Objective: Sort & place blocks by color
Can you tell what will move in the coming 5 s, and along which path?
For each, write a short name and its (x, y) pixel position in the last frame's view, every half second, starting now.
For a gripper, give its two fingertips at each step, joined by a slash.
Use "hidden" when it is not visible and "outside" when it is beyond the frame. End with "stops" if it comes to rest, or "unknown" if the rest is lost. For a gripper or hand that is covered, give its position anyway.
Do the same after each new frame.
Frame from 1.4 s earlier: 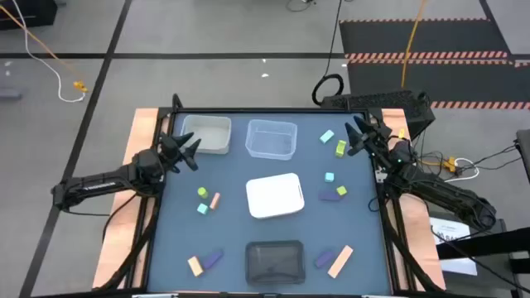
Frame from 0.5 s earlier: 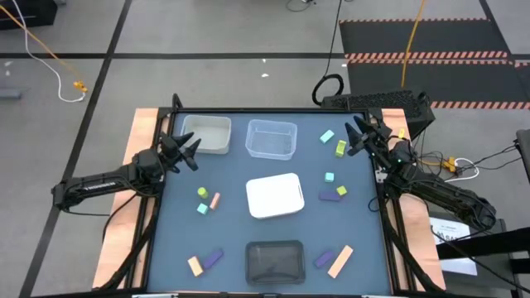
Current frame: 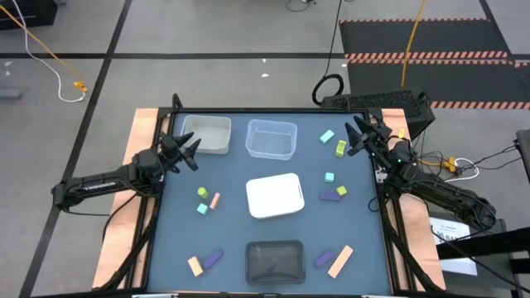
robot's left gripper: (195, 134)/(201, 140) (195, 134)/(201, 140) (195, 134)/(201, 140) (195, 134)/(201, 140) (195, 134)/(201, 140) (194, 131)/(200, 137) (191, 127)/(197, 132) (197, 126)/(202, 132) (215, 135)/(221, 142) (213, 168)/(219, 174) (200, 178)/(207, 183)

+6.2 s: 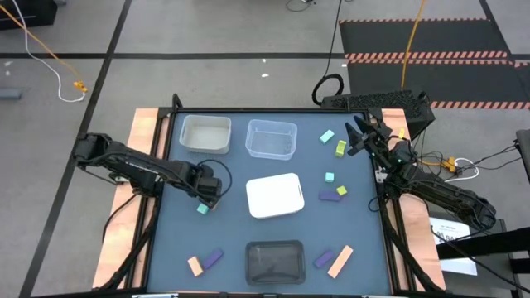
yellow-green cylinder block: hidden hidden hidden (249, 148) (228, 142) hidden hidden hidden (205, 137) stops
robot's left gripper: (199, 189)/(205, 194) (200, 185)/(204, 188) (238, 150)/(241, 155) (253, 147)/(255, 154) (227, 139)/(232, 144) (204, 133)/(210, 135) (203, 136)/(211, 138) (218, 137)/(227, 143) (223, 181)/(230, 188) (215, 197)/(223, 203) (218, 200)/(223, 203)

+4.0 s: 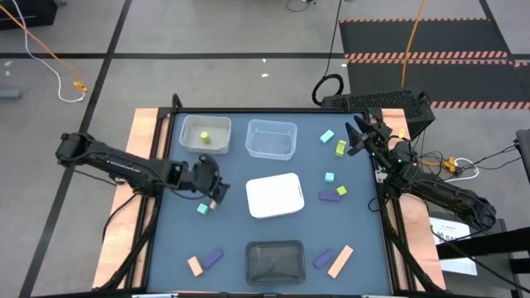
thin salmon block: (214, 200) hidden hidden hidden (250, 179) (258, 164) (258, 151) (258, 135) (260, 146) (268, 149) (268, 149)
robot's left gripper: (223, 181)/(230, 188) (215, 197)/(223, 203) (218, 200)/(223, 203) (229, 200)/(231, 201) (254, 178)/(255, 180) (262, 164)/(263, 167) (261, 147)/(262, 150) (259, 137)/(260, 138) (258, 137)/(260, 139) (262, 152)/(264, 155) (220, 193)/(222, 197)

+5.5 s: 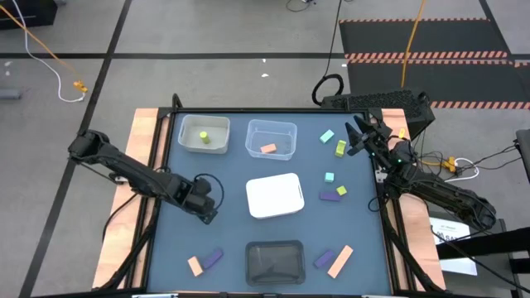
mint green cube: hidden hidden hidden (239, 196) (258, 183) (262, 183) (264, 192) (269, 204) (272, 209) stops
robot's left gripper: (198, 203)/(208, 212) (200, 204)/(206, 209) (202, 204)/(206, 208) (239, 192)/(241, 196) (258, 175)/(259, 182) (255, 185)/(257, 191) (262, 189)/(264, 194) (264, 188)/(268, 198) (241, 215)/(244, 225) (211, 239)/(215, 249) (205, 251)/(208, 264)

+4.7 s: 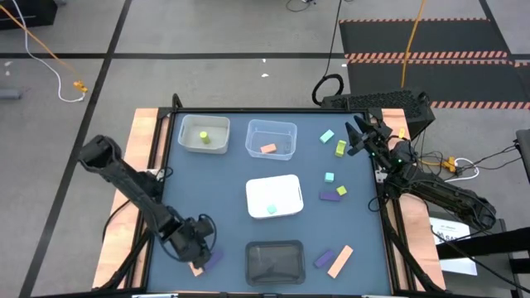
long purple block: (212, 259) (212, 259) (215, 261) (220, 256) (221, 227) (222, 198) (223, 170) (240, 173) (252, 193) (261, 223) (270, 254)
robot's left gripper: (206, 245)/(210, 255) (207, 254)/(210, 267) (211, 253)/(213, 262) (214, 255)/(215, 257) (206, 219)/(207, 222) (208, 195)/(209, 198) (221, 171)/(222, 173) (244, 172)/(245, 175) (253, 183)/(254, 186) (265, 239)/(265, 242) (268, 263)/(268, 267)

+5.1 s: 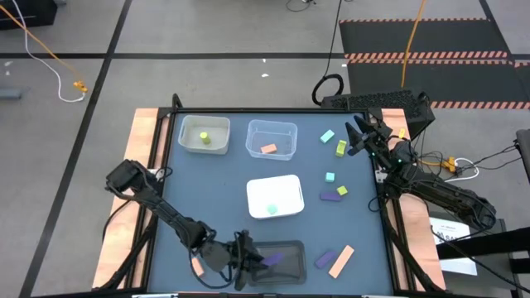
long purple block: (272, 260) (274, 264) (275, 269) stops
peach rectangular block: (196, 267) (196, 267) (196, 267) hidden hidden (197, 266) (199, 266) (204, 264) (221, 232) (243, 190) (257, 168)
robot's left gripper: (268, 264)/(268, 267) (267, 263)/(267, 268) (263, 260)/(263, 267) (215, 270)/(213, 278) (207, 265)/(203, 272) (208, 262)/(196, 277) (204, 259)/(194, 268) (203, 260)/(199, 265) (226, 228)/(223, 234) (246, 186)/(245, 193) (264, 143)/(268, 150)

